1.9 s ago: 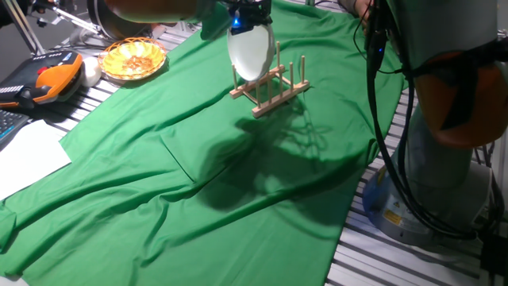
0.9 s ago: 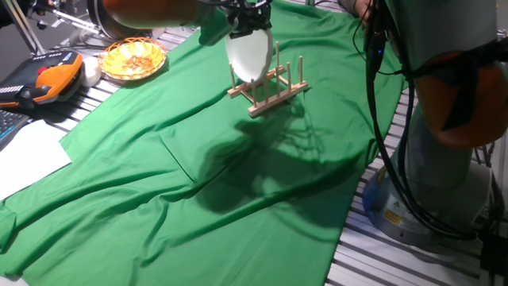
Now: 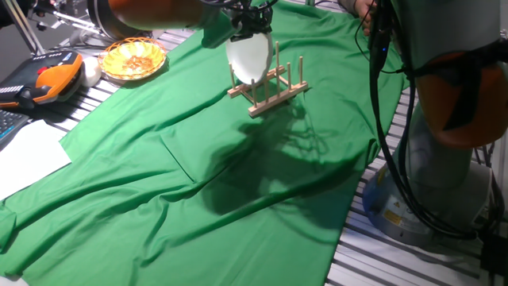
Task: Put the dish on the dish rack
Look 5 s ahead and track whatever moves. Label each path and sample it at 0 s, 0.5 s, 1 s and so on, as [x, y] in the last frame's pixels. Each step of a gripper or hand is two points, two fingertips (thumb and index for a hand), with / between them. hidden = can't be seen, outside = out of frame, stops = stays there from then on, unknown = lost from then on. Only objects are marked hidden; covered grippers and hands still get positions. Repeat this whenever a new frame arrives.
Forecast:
human hand on the left: [371, 13]/[371, 26] [371, 13]/[373, 26] [371, 14]/[373, 26] [371, 14]/[373, 26] [370, 16]/[375, 26] [370, 17]/[376, 26] [368, 18]/[378, 28] stops
gripper: [267, 30]/[268, 29] [266, 31]/[269, 29] [264, 32]/[270, 28] [261, 31]/[270, 25] [259, 31]/[269, 25] [256, 33]/[272, 23] stops

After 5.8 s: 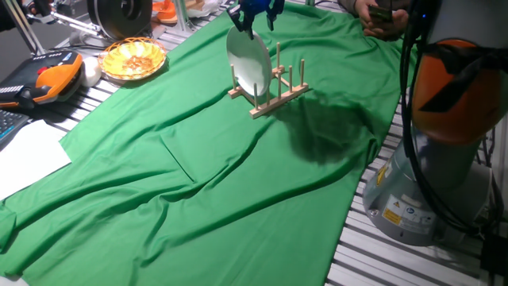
white dish: [249, 62] [249, 62] [249, 62] [248, 66] [245, 73] stops

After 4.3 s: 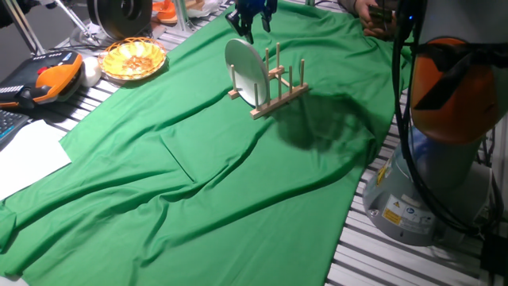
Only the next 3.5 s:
gripper: [251, 41]/[266, 31] [252, 41]/[265, 30] [255, 40]/[263, 33] [247, 39]/[256, 33] [235, 55]/[245, 49] [223, 76]/[232, 70] [217, 86]/[224, 81] [219, 93]/[222, 91]

